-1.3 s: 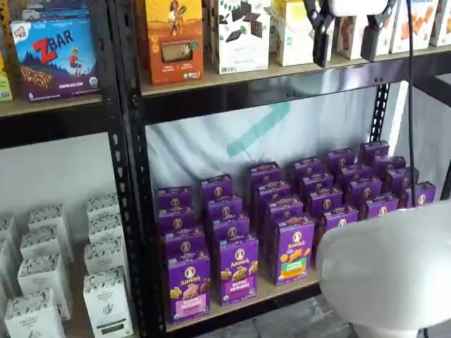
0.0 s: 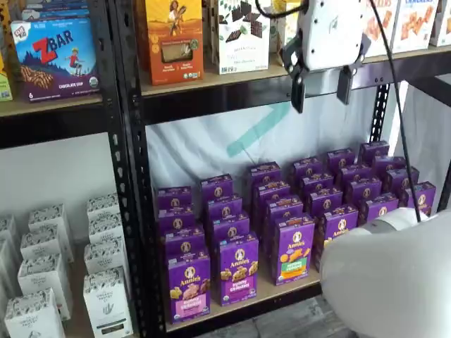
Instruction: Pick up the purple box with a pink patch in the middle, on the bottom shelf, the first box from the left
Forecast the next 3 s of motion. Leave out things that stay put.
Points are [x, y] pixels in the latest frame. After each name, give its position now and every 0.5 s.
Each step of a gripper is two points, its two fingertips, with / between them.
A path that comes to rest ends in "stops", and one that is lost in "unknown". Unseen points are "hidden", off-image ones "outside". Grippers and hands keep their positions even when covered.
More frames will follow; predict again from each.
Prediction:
white gripper with black fingers: [299, 112]/[345, 104] [288, 151]/[330, 142] [270, 189]/[310, 181] [254, 226]/[291, 217] [240, 251]/[276, 242] [227, 269]/[263, 260] [219, 280]/[254, 270]

